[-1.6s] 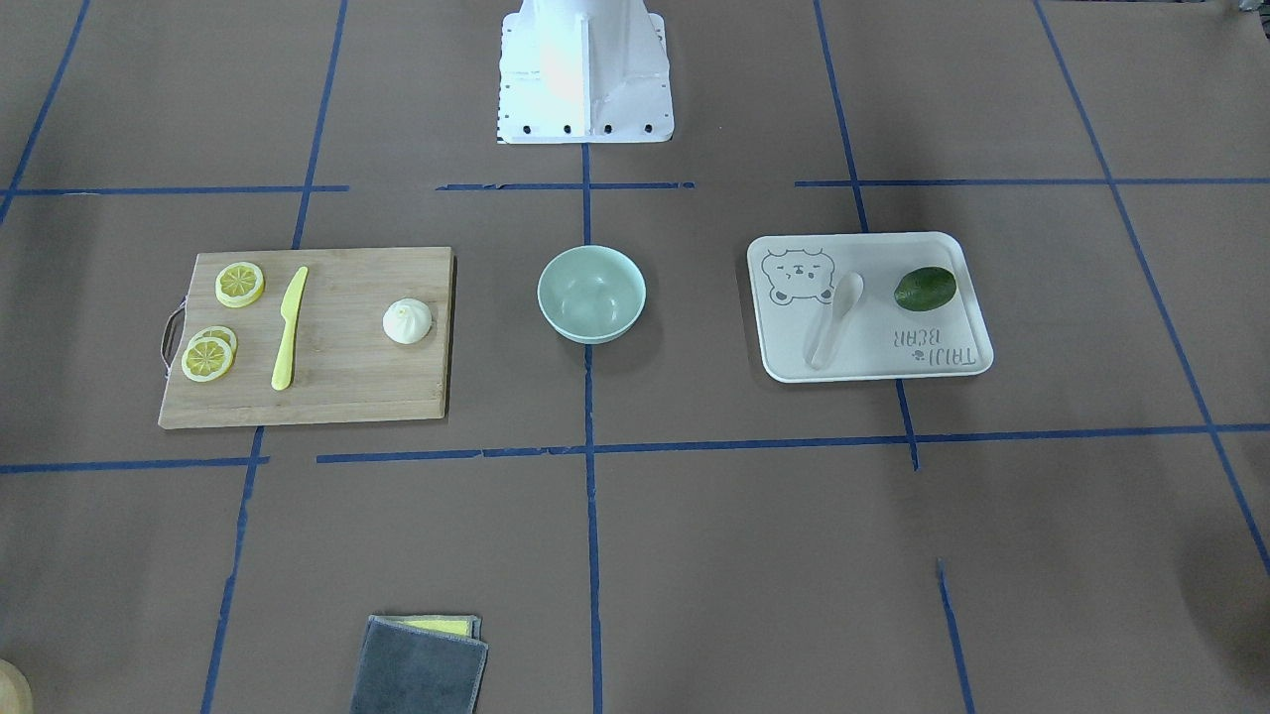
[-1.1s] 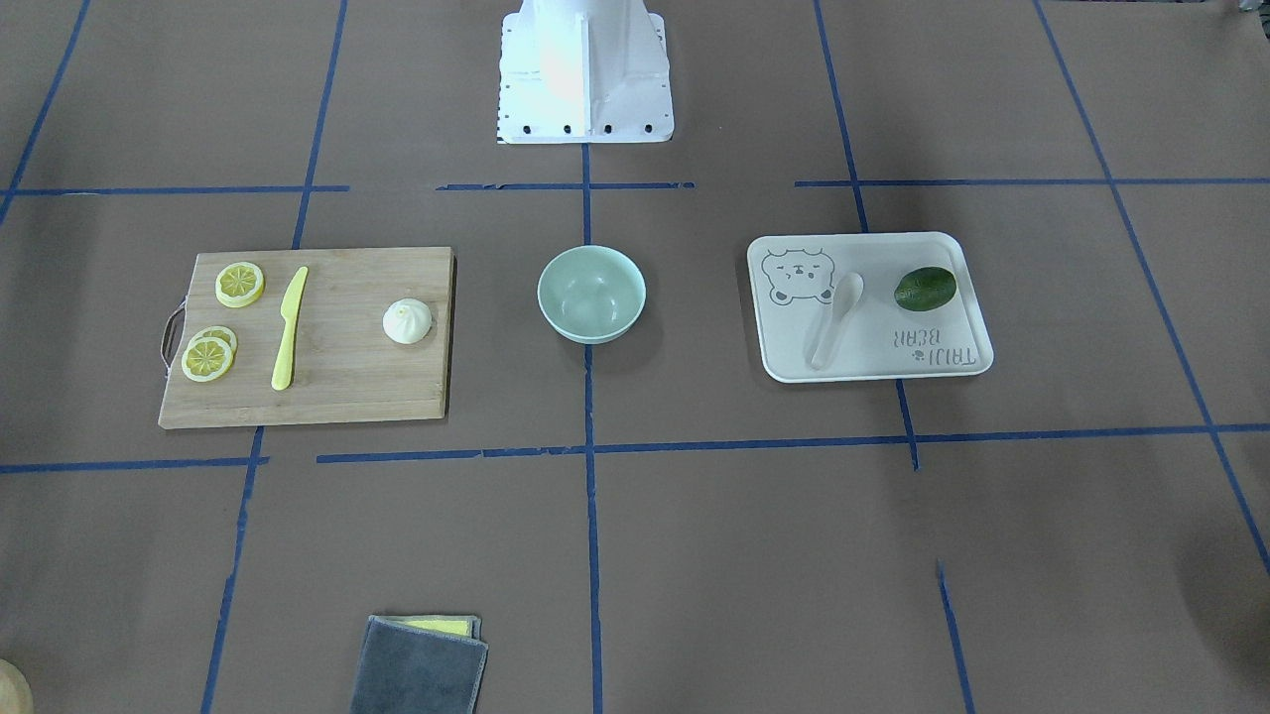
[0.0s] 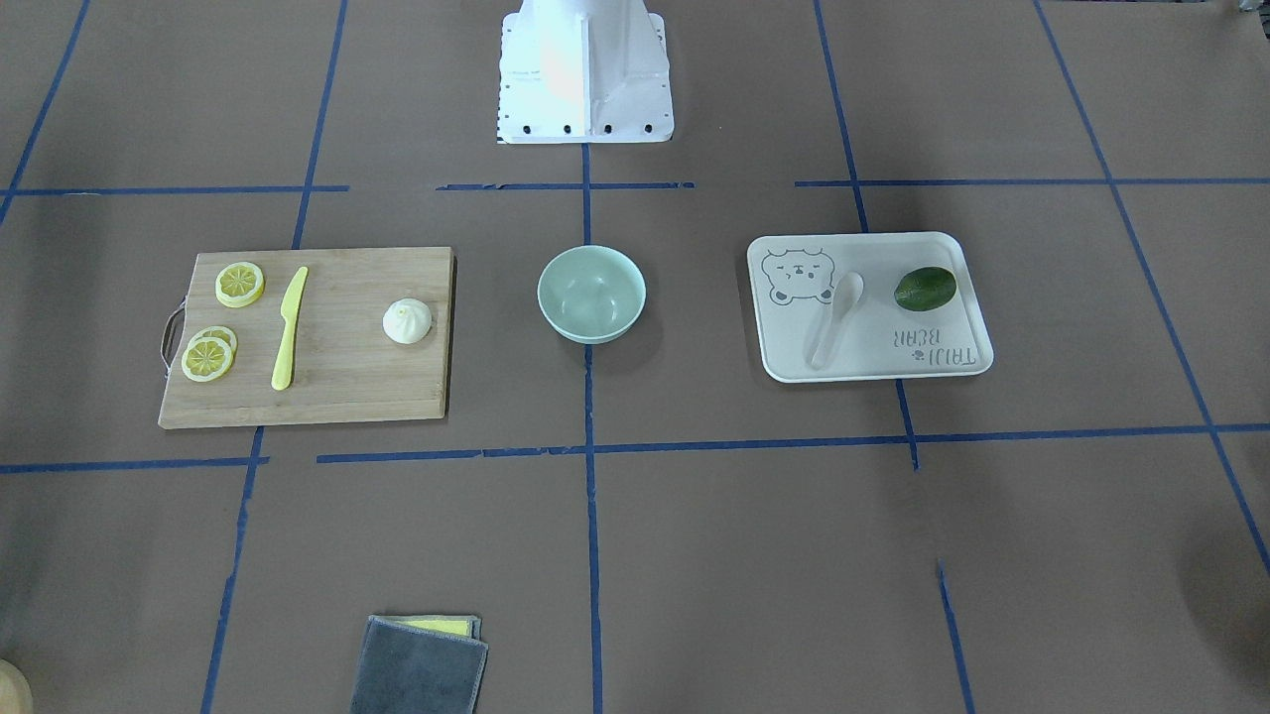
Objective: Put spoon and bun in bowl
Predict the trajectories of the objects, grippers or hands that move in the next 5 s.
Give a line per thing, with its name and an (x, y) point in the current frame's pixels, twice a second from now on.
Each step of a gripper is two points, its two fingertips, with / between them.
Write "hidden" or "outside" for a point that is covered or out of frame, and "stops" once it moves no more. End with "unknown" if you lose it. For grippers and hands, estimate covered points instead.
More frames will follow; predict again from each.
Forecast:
white spoon: (837, 317) (837, 317) (837, 317) (837, 317) (837, 317) (837, 317) (837, 317) (836, 318) (835, 319) (833, 319) (810, 321)
robot's left gripper: outside outside/(1251, 278) (1212, 370)/(1126, 317) (1031, 385)/(957, 344) (928, 352)/(861, 320) (859, 331)/(799, 301) (856, 335)/(797, 306) (851, 338)/(802, 314) (846, 337)/(805, 317) (830, 332)/(819, 327) (811, 334)/(799, 329)

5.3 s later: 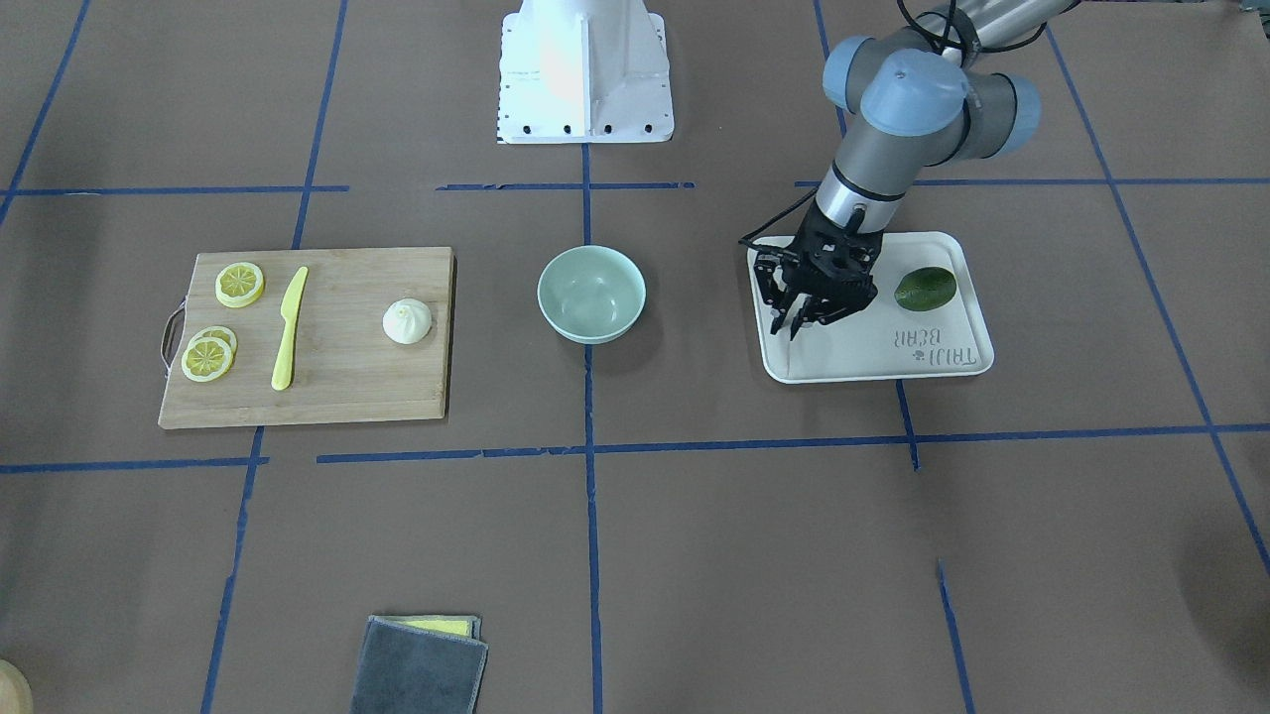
white spoon: (796, 321) (715, 320) (634, 319) (614, 319) (607, 319) stops
robot's left gripper: (747, 333)/(735, 330) (631, 312)/(619, 313) (623, 308)/(606, 309) (670, 306)/(605, 301) (825, 339)/(748, 312) (1179, 378)/(1084, 344) outside outside stops
robot's right gripper: outside outside outside outside outside outside (165, 329)/(72, 364) (359, 310)/(276, 328) (434, 304)/(359, 315) (443, 315)/(374, 325) (438, 320)/(379, 328)

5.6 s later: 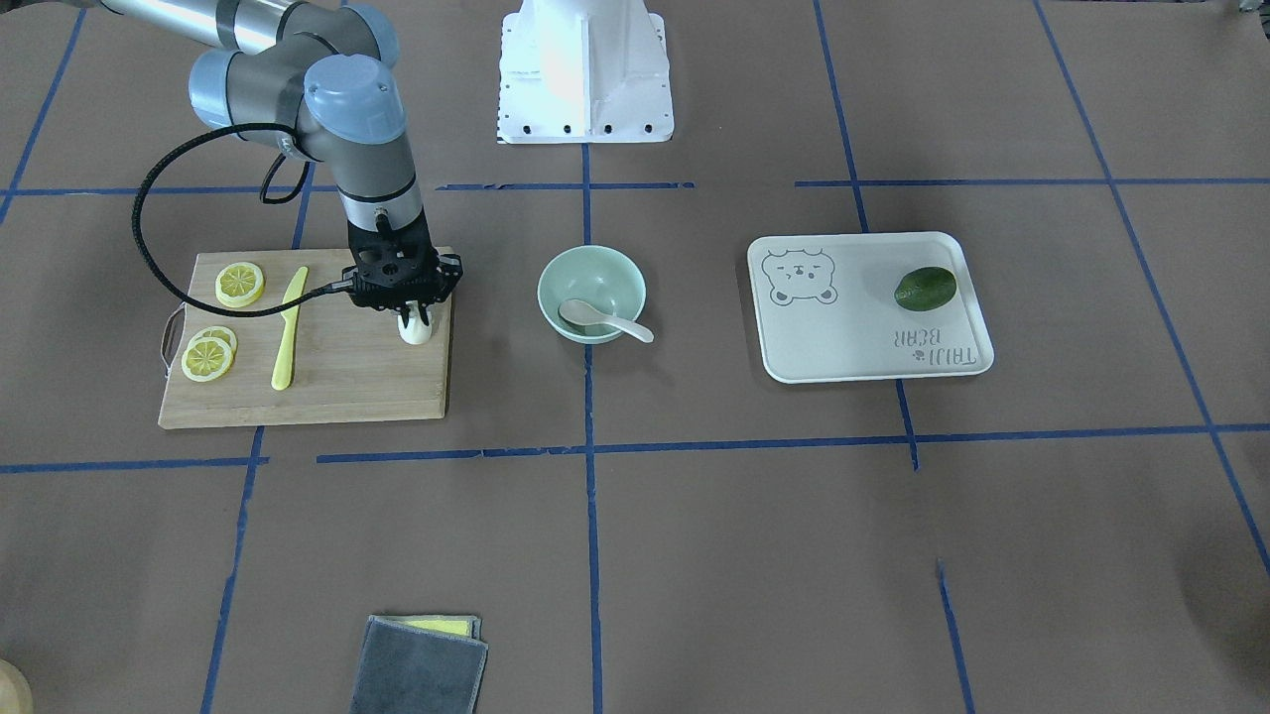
white bun: (415, 323) (507, 305) (571, 292) (579, 290) (571, 300) stops
robot's right gripper: (425, 325)/(411, 327) (504, 310)/(493, 311) (586, 289)/(579, 289) (593, 292)/(570, 292) (615, 286)/(547, 287) (620, 275)/(547, 279) (459, 322)/(368, 341) (14, 391)/outside outside outside outside

